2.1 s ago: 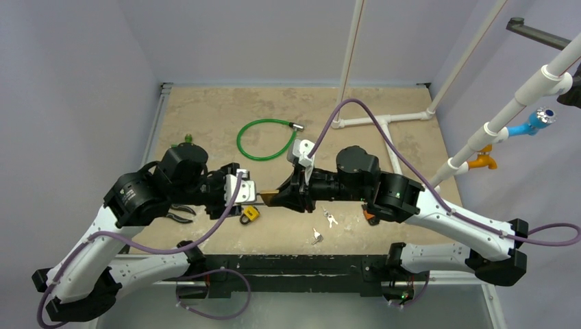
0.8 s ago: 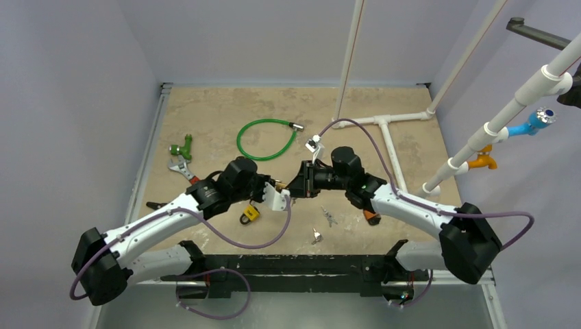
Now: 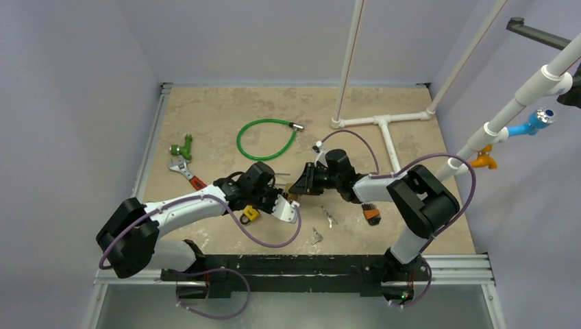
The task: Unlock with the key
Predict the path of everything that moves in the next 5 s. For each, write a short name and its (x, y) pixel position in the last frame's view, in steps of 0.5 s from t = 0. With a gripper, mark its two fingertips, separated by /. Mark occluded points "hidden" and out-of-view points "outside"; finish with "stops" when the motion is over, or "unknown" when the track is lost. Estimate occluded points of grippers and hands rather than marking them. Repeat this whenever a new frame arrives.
bunch of dark metal keys: (330, 217) (330, 217) (330, 217) (330, 217) (330, 217) hidden hidden hidden (310, 218) (294, 212) (268, 214)
robot's left gripper: (277, 196)/(275, 201) (262, 147)/(264, 173) (217, 174)/(225, 207) (197, 188)/(211, 220) (195, 197)/(214, 226) (205, 195)/(220, 221) (207, 195)/(221, 220) (207, 194)/(220, 218) (210, 195)/(222, 219) (225, 193)/(233, 226) (231, 193)/(231, 218)
robot's right gripper: (290, 191)/(292, 191) (289, 191)/(291, 191) (289, 191)/(300, 189) (292, 159)/(315, 155) (302, 198)/(323, 196) (326, 215)/(343, 214) (323, 214)/(336, 214) (328, 211)/(330, 211) (321, 214)/(322, 214) (292, 206)/(293, 206) (260, 223)/(260, 222)

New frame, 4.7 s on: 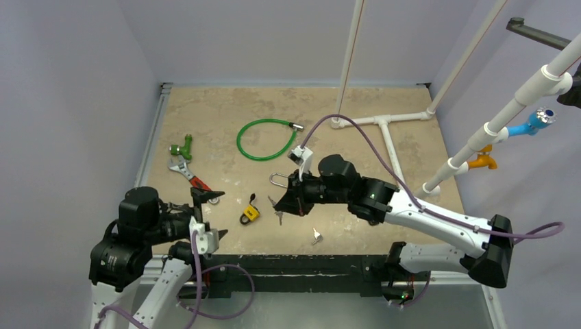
bunch of dark metal keys: (276, 210) (261, 218) (245, 226) (237, 229) (237, 228) (235, 230) (231, 233) (225, 222) stops
robot's left gripper: (224, 192)/(228, 228) (233, 202)/(229, 218) (230, 216)/(228, 219) (229, 213)/(227, 216) (227, 213)/(225, 217) (229, 207)/(225, 216) (227, 211)/(227, 212) (224, 202)/(224, 203) (225, 199)/(225, 199) stops
robot's right gripper: (276, 207)/(276, 207) (251, 225)/(251, 224) (235, 222)/(235, 222) (231, 223)/(232, 223) (231, 222)/(232, 222) (230, 225)/(231, 224) (226, 227)/(226, 226) (232, 230)/(238, 220) (230, 204)/(233, 198) (228, 212)/(228, 207) (222, 217)/(222, 216)

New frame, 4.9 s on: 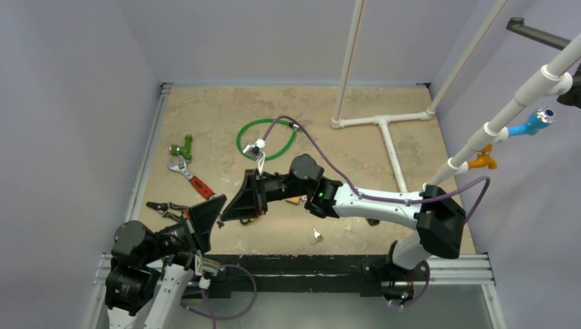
bunch of dark metal keys: (221, 221) (226, 219) (248, 212) (276, 216) (288, 219) (275, 215) (278, 214) (294, 214) (308, 214) stops
robot's left gripper: (225, 197)/(225, 196) (224, 194)/(224, 193) (207, 177)/(212, 202) (226, 175)/(237, 201) (255, 181)/(258, 207) (264, 197)/(261, 214) (243, 182)/(258, 199) (240, 191)/(255, 212) (243, 203)/(254, 221) (255, 207)/(258, 218) (232, 191)/(232, 206)
robot's right gripper: (222, 218)/(222, 216) (221, 216)/(221, 215) (246, 212)/(246, 212) (283, 218)/(284, 217) (285, 219)/(285, 218) (272, 214)/(272, 213) (289, 222)/(289, 222) (305, 216)/(305, 215) (308, 211)/(308, 210) (306, 209)/(306, 208) (294, 209)/(295, 208)

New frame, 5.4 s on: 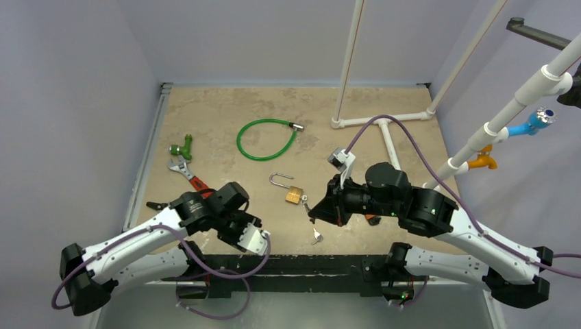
yellow and black padlock: hidden hidden (261, 245) (256, 232) (246, 206) (238, 184) (236, 182) (239, 178) (246, 175) stops
bunch of dark metal keys: (310, 214) (312, 205) (315, 202) (312, 197) (303, 190) (294, 186) (278, 198) (263, 198) (260, 198) (257, 198) (255, 196)
robot's left gripper: (248, 226)/(241, 238) (264, 240)/(256, 250) (271, 229)/(256, 250) (267, 237)/(257, 251) (265, 227)/(260, 238) (235, 182)/(230, 195) (233, 175)/(226, 187) (238, 170)/(229, 180) (247, 167)/(237, 176) (245, 163)/(235, 172) (243, 164)/(233, 173)
robot's right gripper: (309, 212)/(310, 211) (313, 204)/(313, 204) (315, 200)/(315, 199) (320, 195)/(320, 195) (321, 192)/(322, 191) (287, 182)/(288, 181) (276, 196)/(277, 195) (262, 197)/(262, 197) (257, 194)/(257, 194) (254, 195)/(254, 194) (253, 191)/(254, 191)

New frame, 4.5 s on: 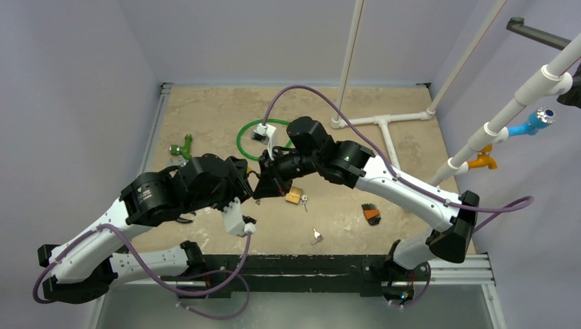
bunch of dark metal keys: (257, 198) (255, 195) (257, 194) (258, 194) (257, 193) (256, 192) (256, 193) (257, 193) (260, 192) (262, 191) (266, 190)
robot's left gripper: (245, 163)/(235, 172) (242, 164)/(232, 173) (243, 175)/(233, 182) (246, 171)/(236, 179) (240, 156)/(233, 166) (243, 163)/(235, 172) (243, 163)/(235, 172) (242, 163)/(234, 172) (245, 161)/(237, 170) (249, 164)/(240, 172) (249, 172)/(242, 182)
robot's right gripper: (254, 195)/(254, 194) (253, 192)/(253, 191) (254, 191)/(254, 190) (258, 192)/(258, 192) (258, 193)/(258, 193) (256, 191)/(257, 190) (256, 191)/(257, 190) (256, 192)/(257, 191) (255, 192)/(256, 191) (256, 186)/(256, 186) (266, 184)/(266, 184)

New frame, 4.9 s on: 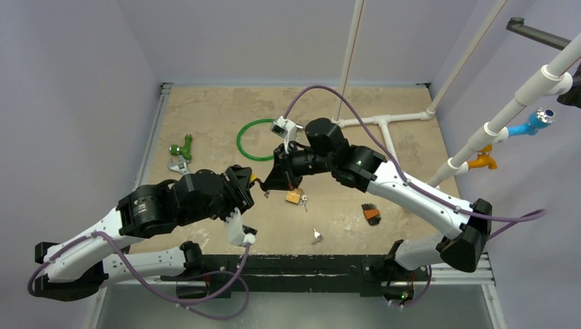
yellow and black padlock: (250, 179) (261, 199) (272, 218) (281, 234) (282, 233) (288, 227) (290, 227) (290, 227) (288, 222) hidden (264, 110)
bunch of dark metal keys: (264, 190) (282, 187) (300, 184) (312, 178) (318, 180) (318, 176) (320, 169) (323, 172) (326, 170) (329, 170) (320, 166)
robot's left gripper: (249, 171)/(241, 180) (250, 200)/(245, 213) (263, 221)/(262, 232) (273, 209)/(276, 234) (268, 218)/(269, 243) (273, 200)/(277, 225) (276, 192)/(281, 217) (281, 195)/(287, 219) (281, 207)/(283, 216) (271, 184)/(271, 186) (254, 144)/(254, 145)
robot's right gripper: (263, 185)/(264, 185) (292, 184)/(292, 183) (317, 187)/(318, 186) (316, 178)/(317, 178) (320, 179)/(320, 179) (321, 176)/(321, 176) (322, 167)/(323, 167) (325, 169)/(326, 168) (330, 167)/(331, 167) (332, 165)/(333, 164) (318, 159)/(319, 159)

